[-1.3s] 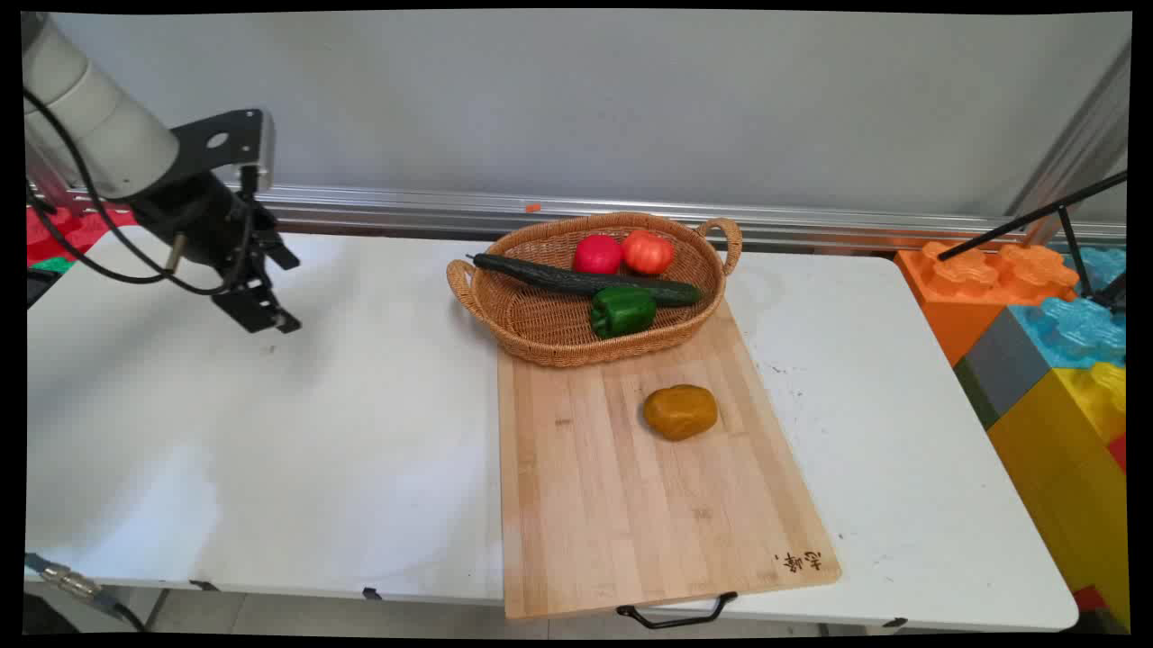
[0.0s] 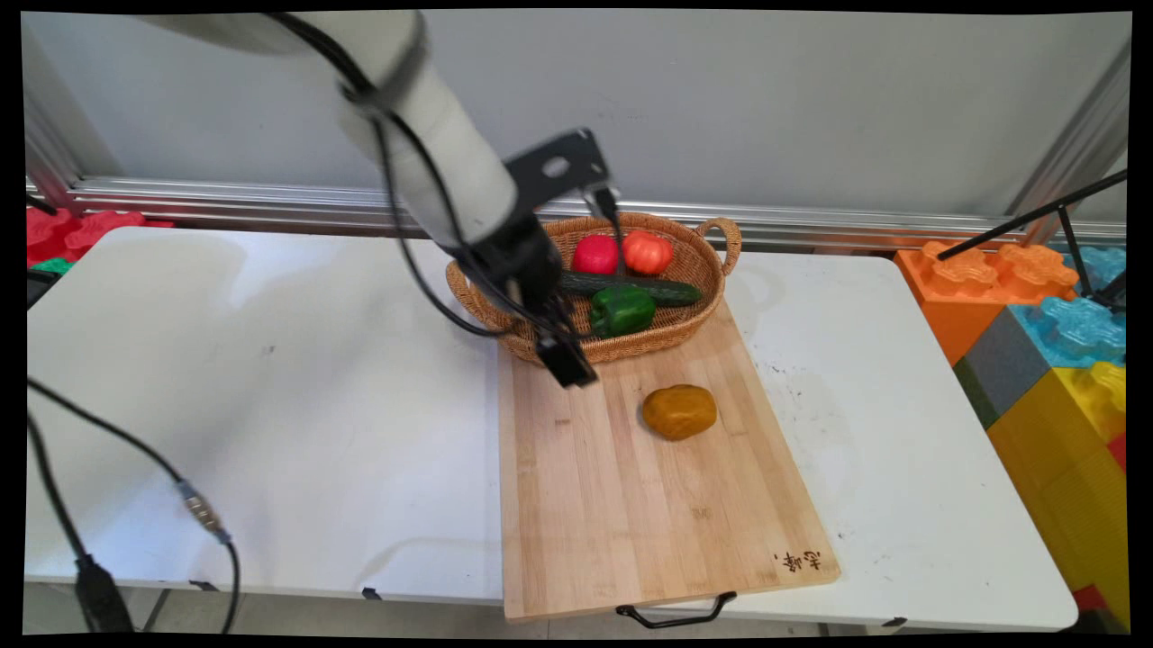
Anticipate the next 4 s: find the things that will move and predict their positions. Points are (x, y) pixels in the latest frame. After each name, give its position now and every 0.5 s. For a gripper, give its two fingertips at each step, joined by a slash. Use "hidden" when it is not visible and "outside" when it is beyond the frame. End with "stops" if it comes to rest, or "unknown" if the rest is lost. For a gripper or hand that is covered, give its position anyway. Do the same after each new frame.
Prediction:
yellow-brown potato: (679, 412) (679, 412) (679, 412) (679, 410) (679, 408) (670, 366) (655, 297) (591, 255) (554, 274)
black robot gripper: (580, 383)/(569, 311) (644, 420)/(631, 347) (679, 434)/(665, 367) (679, 432)/(668, 375) (679, 431)/(671, 384) (672, 388)/(663, 345) (659, 318)/(649, 274) (598, 272)/(591, 233) (562, 289)/(558, 252)

